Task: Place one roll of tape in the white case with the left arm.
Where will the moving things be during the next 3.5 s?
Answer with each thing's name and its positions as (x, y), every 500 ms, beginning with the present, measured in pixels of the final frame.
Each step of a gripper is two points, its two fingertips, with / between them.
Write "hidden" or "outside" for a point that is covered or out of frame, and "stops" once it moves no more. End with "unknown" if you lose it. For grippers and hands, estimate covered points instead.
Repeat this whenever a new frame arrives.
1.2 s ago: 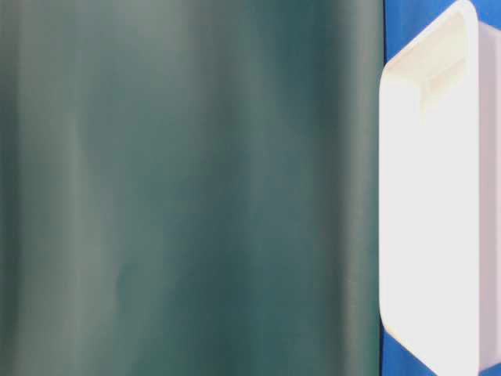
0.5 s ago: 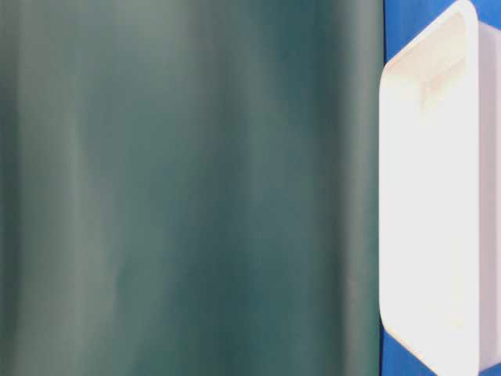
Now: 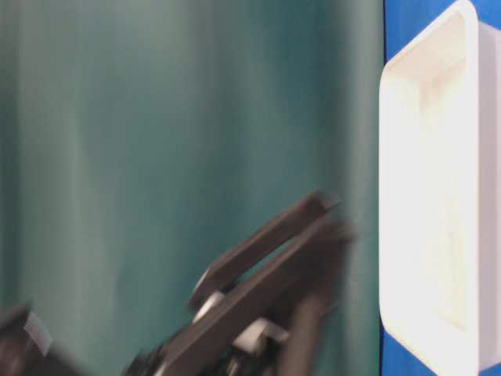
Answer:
red tape roll: hidden hidden hidden (488, 187) (394, 209) (445, 215) (456, 212) (456, 212)
black robot gripper: (351, 233)/(335, 201) outside outside outside (418, 202)/(402, 199) (467, 207)/(453, 204) (387, 202)/(377, 199) (265, 253)/(257, 248)

